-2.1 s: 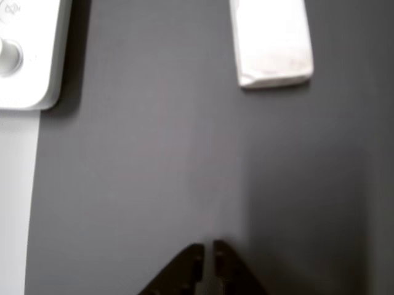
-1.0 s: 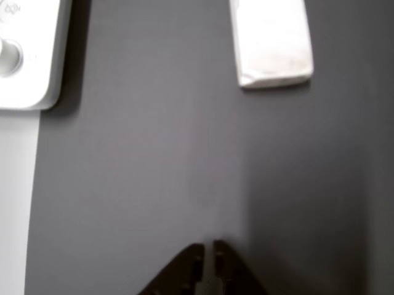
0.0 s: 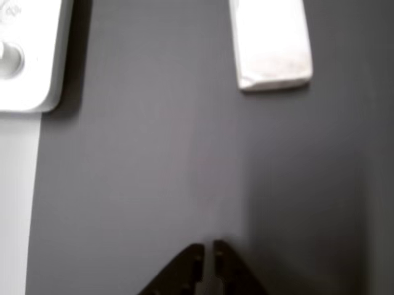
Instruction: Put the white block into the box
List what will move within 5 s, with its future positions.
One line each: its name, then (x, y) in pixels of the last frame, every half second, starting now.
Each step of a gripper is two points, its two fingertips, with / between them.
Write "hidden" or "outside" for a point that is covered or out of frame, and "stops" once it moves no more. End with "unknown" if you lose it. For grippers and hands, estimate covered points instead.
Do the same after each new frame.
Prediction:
white block: (270, 37) (246, 50) (210, 119) (197, 163) (193, 177) (190, 184) (181, 196) (168, 217) (164, 228) (162, 238) (164, 246)
black gripper: (199, 245)/(218, 242) (199, 245)/(219, 242) (199, 245)/(219, 242) (199, 246)/(219, 243) (195, 246)/(219, 243) (190, 245)/(219, 243) (139, 242)/(218, 241) (98, 244)/(218, 240) (94, 243)/(218, 240) (100, 242)/(217, 240) (116, 239)/(217, 240)

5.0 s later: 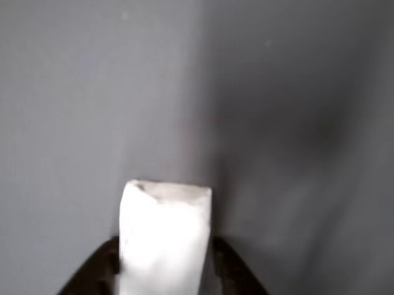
white block: (164, 246) (184, 245) (185, 245) (185, 245) (185, 245) (185, 245) (185, 245) (185, 245) (185, 245) (179, 234) (158, 225)
black gripper: (116, 239)/(217, 240) (140, 239)/(225, 243) (141, 239)/(225, 243) (141, 238)/(225, 243) (141, 238)/(225, 243) (141, 238)/(225, 243) (141, 238)/(225, 243) (141, 238)/(225, 243) (141, 238)/(225, 243) (102, 242)/(219, 241) (51, 252)/(218, 240)

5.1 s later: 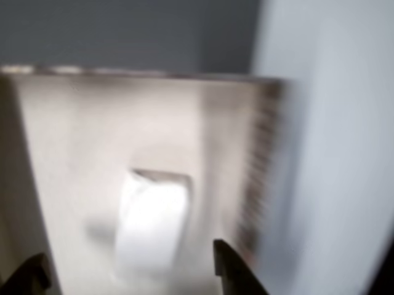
white block: (153, 223) (208, 200) (334, 201) hidden hidden hidden hidden hidden hidden hidden hidden
black gripper: (41, 254)/(218, 240) (91, 244)/(218, 241) (170, 243)/(218, 241) (199, 245)/(219, 242) stops

